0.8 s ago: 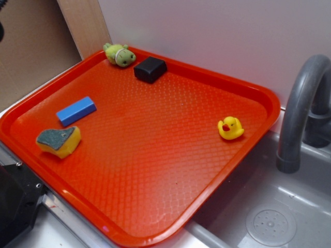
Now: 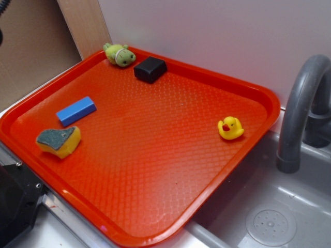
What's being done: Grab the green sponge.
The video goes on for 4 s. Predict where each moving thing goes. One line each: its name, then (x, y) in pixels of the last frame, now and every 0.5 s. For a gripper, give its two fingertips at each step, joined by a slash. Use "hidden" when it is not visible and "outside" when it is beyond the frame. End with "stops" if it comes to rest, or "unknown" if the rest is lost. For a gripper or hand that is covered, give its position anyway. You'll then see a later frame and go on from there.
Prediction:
green and yellow sponge: (58, 142) (58, 142) (58, 142) (58, 142) (58, 142) (55, 146) (52, 152) (51, 133) (51, 111)
black robot gripper: outside (8, 55)/(4, 28) (16, 83)/(17, 54) (33, 119)/(35, 88) (64, 142)/(62, 112) (69, 171)/(68, 139) (67, 176)/(66, 153) (69, 149)/(67, 131) (73, 123)/(70, 106)

